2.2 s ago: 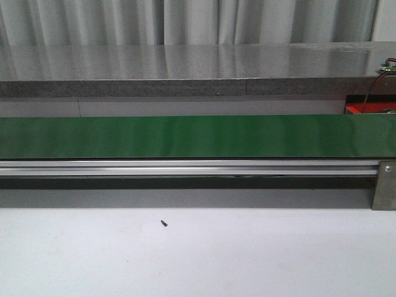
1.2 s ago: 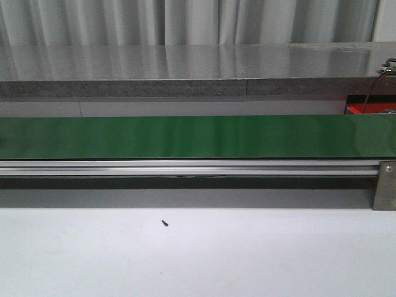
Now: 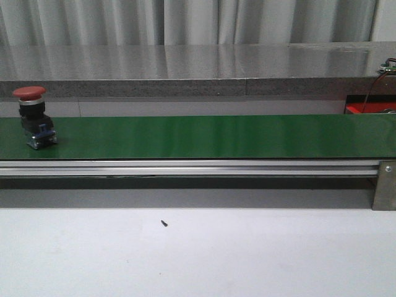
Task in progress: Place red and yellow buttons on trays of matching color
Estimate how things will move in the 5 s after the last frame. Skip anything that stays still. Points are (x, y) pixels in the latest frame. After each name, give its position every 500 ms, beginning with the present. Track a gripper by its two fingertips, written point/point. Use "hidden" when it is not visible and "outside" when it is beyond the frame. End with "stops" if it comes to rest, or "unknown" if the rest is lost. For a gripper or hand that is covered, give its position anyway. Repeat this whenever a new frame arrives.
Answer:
red mushroom push button: (35, 118) (61, 118) (88, 117) (116, 117) (143, 117) (171, 117) (198, 116) (227, 116) (256, 116) (283, 116) (311, 115)
red push button with yellow tab: hidden hidden hidden hidden hidden hidden hidden hidden hidden (27, 117) (53, 117)
robot's right gripper: outside outside outside outside outside outside outside outside outside (394, 38)/outside (316, 75)/(359, 70)

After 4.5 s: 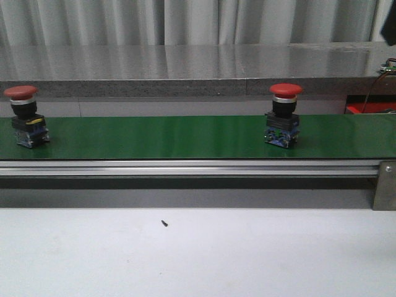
red mushroom push button: (283, 116) (311, 115) (328, 115) hidden hidden hidden hidden hidden hidden hidden hidden
red push button with yellow tab: (27, 117) (53, 117) (80, 116) (109, 116) (137, 116) (165, 116) (192, 115) (219, 115) (246, 115) (272, 114) (298, 114)
robot's right gripper: (394, 38)/outside (316, 75)/(359, 70) (321, 109)/(344, 105) (394, 65)/outside outside outside outside outside (317, 61)/(351, 60) (319, 80)/(350, 79) (296, 103)/(326, 101)

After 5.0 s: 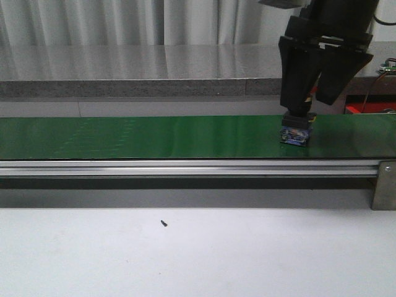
red push button with yellow tab: (298, 114) (317, 107) (328, 102) hidden hidden hidden hidden hidden hidden hidden hidden
robot's right gripper: (296, 103)/(326, 101) (307, 110)/(324, 108) (343, 59)/(362, 58) outside outside outside outside outside outside outside outside

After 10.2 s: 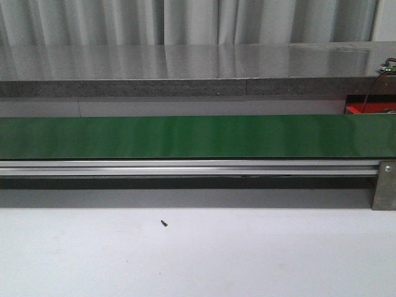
red mushroom push button: hidden hidden hidden hidden (2, 128) (11, 116) (35, 115) (62, 115) (88, 115) (115, 114) (132, 114)

